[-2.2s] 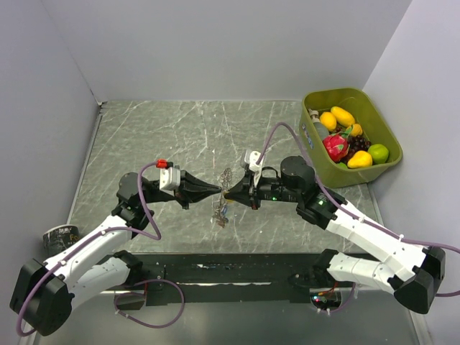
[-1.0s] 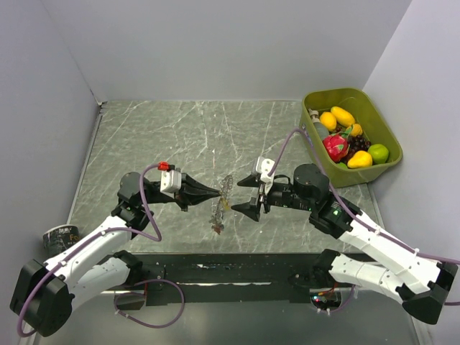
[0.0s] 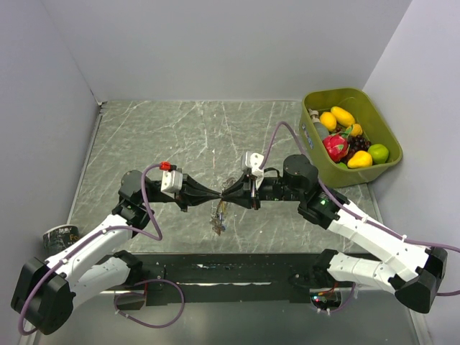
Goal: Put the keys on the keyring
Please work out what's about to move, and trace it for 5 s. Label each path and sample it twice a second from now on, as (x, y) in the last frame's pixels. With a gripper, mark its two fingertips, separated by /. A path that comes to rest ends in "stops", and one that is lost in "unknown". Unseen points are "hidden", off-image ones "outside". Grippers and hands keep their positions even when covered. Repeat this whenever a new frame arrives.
robot's right gripper: (221, 198)/(221, 194) (220, 201)/(222, 190) (222, 200)/(226, 184) (221, 200)/(223, 193) (221, 199)/(221, 199) (224, 199)/(224, 199) (226, 203)/(226, 203) (227, 203)/(227, 203) (232, 197)/(235, 187) (232, 198)/(234, 188) (223, 200)/(224, 196)

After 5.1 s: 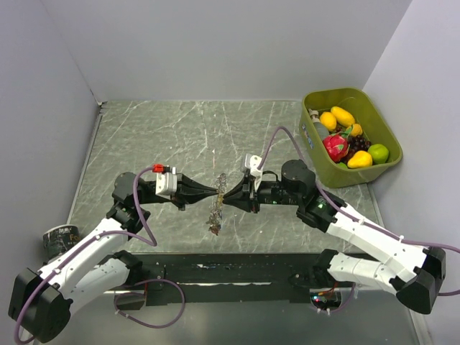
large metal keyring with tagged keys: (218, 201) (220, 201) (235, 192) (255, 187) (275, 201) (267, 212) (264, 213) (260, 216) (250, 219) (241, 223) (239, 223)
robot's left gripper: (218, 191)/(218, 191) (219, 191)/(219, 191) (228, 180)/(228, 180) (262, 167)/(262, 167) (274, 194)/(274, 194) (266, 202)/(266, 202) (257, 203)/(257, 203) (246, 205)/(248, 207) (227, 191)/(240, 210) (219, 185)/(234, 204) (213, 186)/(230, 201)
robot's right gripper: (222, 200)/(223, 197) (236, 201)/(243, 182) (241, 202)/(253, 176) (251, 198)/(267, 173) (254, 198)/(271, 174) (251, 199)/(267, 175) (248, 200)/(265, 176) (246, 201)/(262, 177) (244, 202)/(260, 178) (241, 202)/(256, 179) (240, 202)/(255, 179)

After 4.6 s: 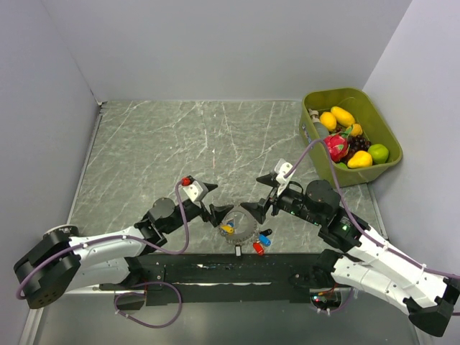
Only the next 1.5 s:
robot's left gripper: (218, 186)/(233, 204) (211, 185)/(229, 199) (196, 184)/(217, 190) (189, 189)/(211, 192)
robot's right gripper: (241, 202)/(256, 179) (240, 201)/(255, 178) (242, 189)/(261, 174) (263, 178)/(283, 174)

